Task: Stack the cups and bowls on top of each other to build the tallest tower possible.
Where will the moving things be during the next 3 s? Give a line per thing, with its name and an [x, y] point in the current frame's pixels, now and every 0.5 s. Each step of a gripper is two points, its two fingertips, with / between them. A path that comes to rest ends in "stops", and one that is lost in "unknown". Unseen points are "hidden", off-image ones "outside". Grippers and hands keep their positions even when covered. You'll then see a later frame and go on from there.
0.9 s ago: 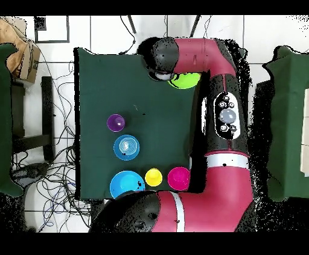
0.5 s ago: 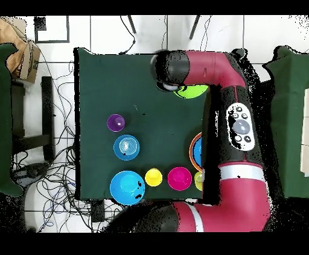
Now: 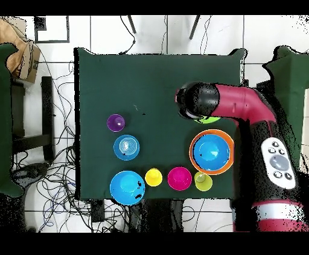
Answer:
green bowl: [207, 105] [222, 116] [226, 116] [228, 118] [227, 119] [225, 123] [224, 126]
gripper: [193, 100]/[193, 100] [207, 110]/[207, 110] [209, 111]/[209, 111] [207, 113]/[207, 113] [205, 116]/[205, 116] [203, 120]/[203, 120] [202, 121]/[202, 121]

